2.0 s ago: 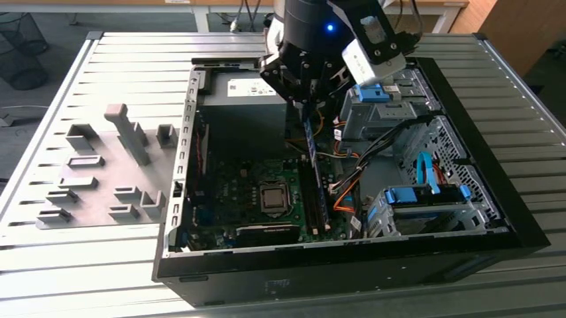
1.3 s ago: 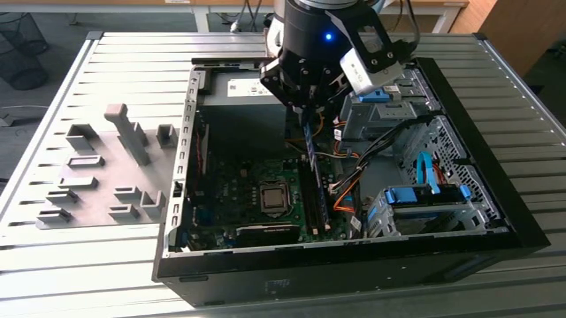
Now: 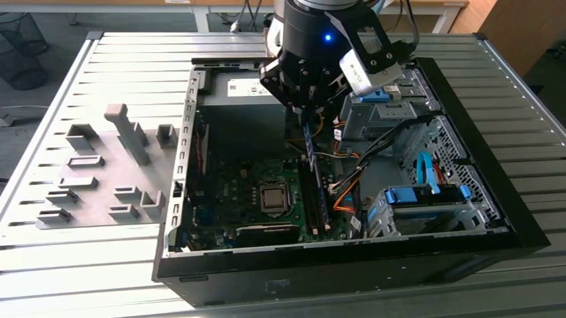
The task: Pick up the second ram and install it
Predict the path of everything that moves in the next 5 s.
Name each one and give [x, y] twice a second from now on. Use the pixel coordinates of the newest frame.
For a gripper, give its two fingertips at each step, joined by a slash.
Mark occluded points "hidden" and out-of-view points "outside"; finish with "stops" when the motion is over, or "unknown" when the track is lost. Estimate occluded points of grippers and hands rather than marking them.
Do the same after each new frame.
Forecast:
RAM stick: [310, 145] [310, 147] [312, 151] [316, 156] [315, 159] [314, 162] [315, 163] [315, 166] [316, 169] [316, 172] [316, 174]
gripper: [306, 129]/[304, 129] [307, 131]/[304, 132] [310, 138]/[307, 138] [314, 142]/[311, 142] [313, 146]/[310, 146] [312, 149]/[310, 149] [312, 150]/[310, 150] [313, 155]/[310, 155] [314, 159]/[311, 159] [316, 161]/[313, 161] [316, 163]/[313, 164]

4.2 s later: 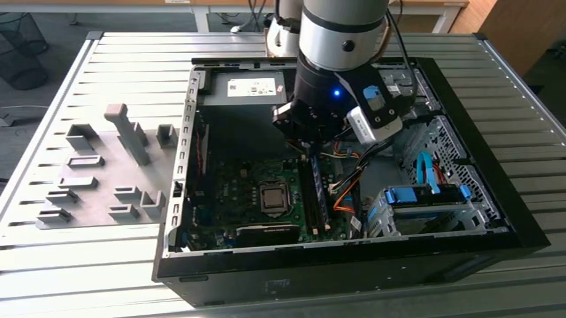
RAM stick: [316, 170] [316, 173] [316, 175] [317, 178] [317, 181] [317, 183] [317, 184] [317, 185] stops
gripper: [315, 160]/[312, 160] [316, 162]/[313, 162] [315, 165]/[313, 165] [314, 169]/[311, 169] [313, 172]/[311, 173] [313, 177]/[310, 177] [313, 177]/[310, 177] [312, 179]/[310, 179] [312, 182]/[309, 183] stops

